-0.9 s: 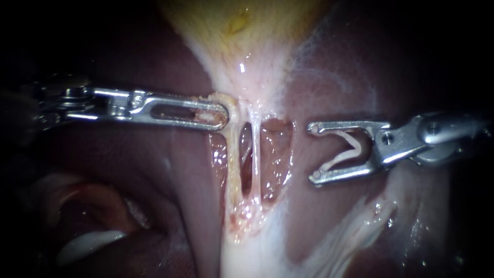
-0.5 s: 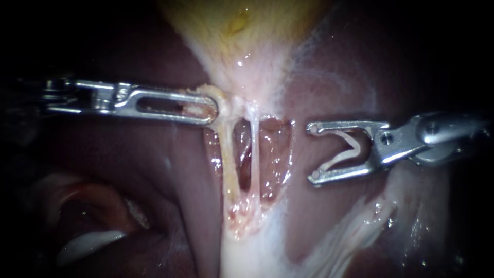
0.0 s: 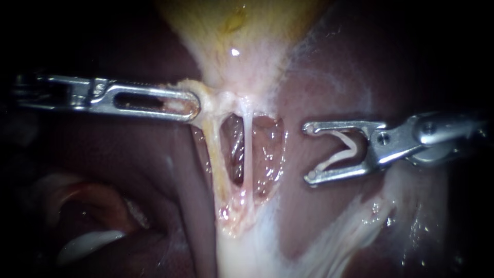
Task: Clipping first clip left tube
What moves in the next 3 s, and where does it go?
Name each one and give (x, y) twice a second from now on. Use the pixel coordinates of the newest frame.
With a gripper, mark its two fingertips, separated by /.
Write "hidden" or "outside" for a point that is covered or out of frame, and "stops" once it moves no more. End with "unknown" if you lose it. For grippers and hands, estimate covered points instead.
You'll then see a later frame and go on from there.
white surgical clip: (335, 151) (294, 166) (262, 180) (239, 191) (228, 201) (221, 204) (218, 202)
right gripper: (303, 128)/(306, 180) (265, 142)/(263, 193) (241, 157)/(233, 204) (219, 170)/(212, 216) (199, 185)/(201, 228) (190, 193)/(193, 231) (187, 198)/(190, 218)

